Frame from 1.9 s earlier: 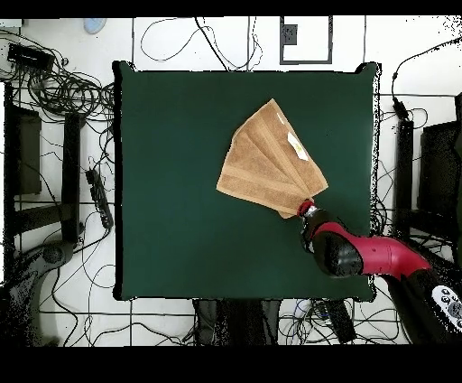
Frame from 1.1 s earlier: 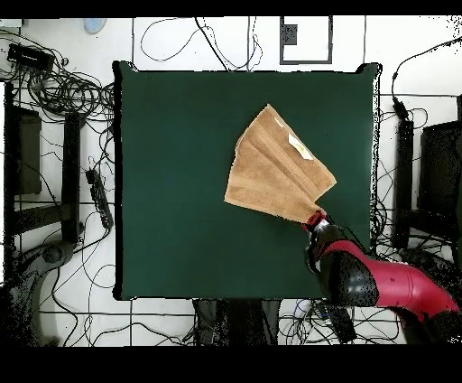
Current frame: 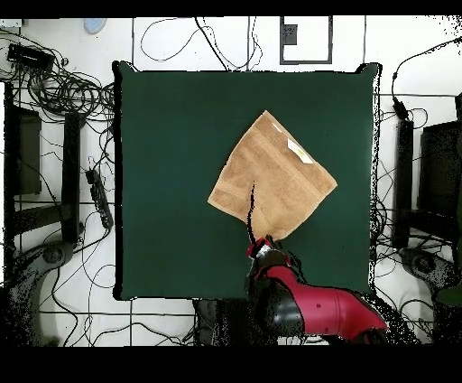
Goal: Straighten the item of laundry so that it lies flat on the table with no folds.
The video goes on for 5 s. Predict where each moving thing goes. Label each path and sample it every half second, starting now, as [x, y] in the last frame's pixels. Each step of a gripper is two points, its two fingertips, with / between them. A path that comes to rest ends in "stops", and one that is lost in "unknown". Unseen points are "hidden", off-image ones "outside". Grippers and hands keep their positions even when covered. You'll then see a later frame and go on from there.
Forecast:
tan towel: [271, 178] [269, 178] [271, 184] [284, 216] [284, 222] [284, 224] stops
gripper: [271, 238]/[271, 238] [260, 234]/[260, 234] [271, 246]/[271, 246] [313, 276]/[313, 276] [305, 284]/[305, 284] [287, 285]/[295, 294] [288, 286]/[296, 295] [315, 289]/[322, 300] [360, 299]/[365, 313] [364, 279]/[372, 292] [357, 235]/[367, 247]

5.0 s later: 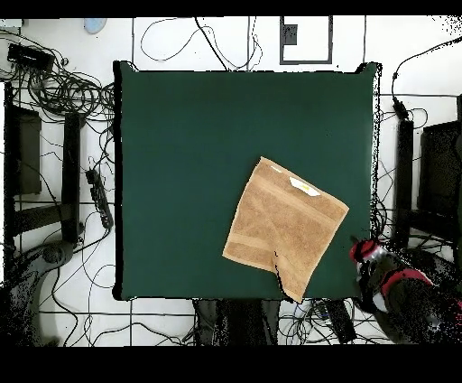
gripper: [357, 235]/[367, 246] [348, 198]/[359, 209] [344, 156]/[355, 167] [325, 143]/[336, 153] [280, 142]/[292, 150] [241, 146]/[255, 151] [249, 159]/[261, 165] [259, 164]/[271, 170] [264, 160]/[276, 167] stops

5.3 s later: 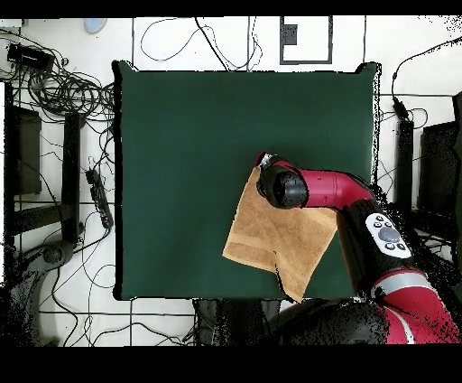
gripper: [265, 155]/[276, 161] [261, 155]/[273, 161] [254, 150]/[266, 158] [258, 144]/[270, 153] [261, 150]/[272, 158] [258, 160]/[269, 167] [258, 159]/[269, 166] [268, 164]/[268, 164] [268, 164]/[268, 164] [275, 162]/[285, 169] [290, 166]/[299, 175]

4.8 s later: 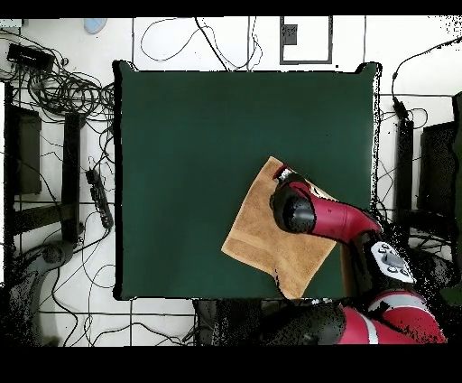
tan towel: [287, 226] [287, 226] [287, 226] [289, 228] [289, 228] [287, 227] [284, 222] [282, 213] [283, 198] [283, 189] [282, 187]
gripper: [288, 166]/[297, 175] [290, 166]/[299, 174] [289, 165]/[299, 173] [299, 170]/[299, 170] [299, 170]/[299, 170] [298, 171]/[298, 171] [288, 167]/[288, 167] [283, 155]/[283, 155] [287, 140]/[287, 140] [287, 130]/[287, 130] [283, 123]/[294, 132]

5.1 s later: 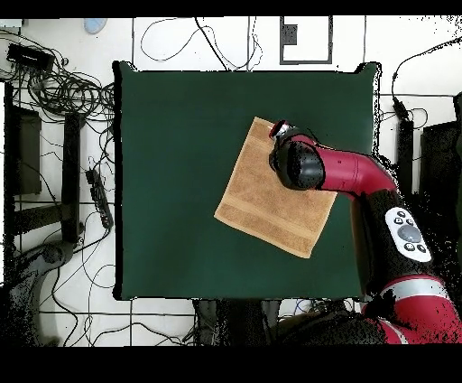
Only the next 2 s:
gripper: [283, 123]/[294, 131] [286, 119]/[297, 128] [317, 133]/[328, 143] [357, 163]/[365, 174] [353, 181]/[361, 192]

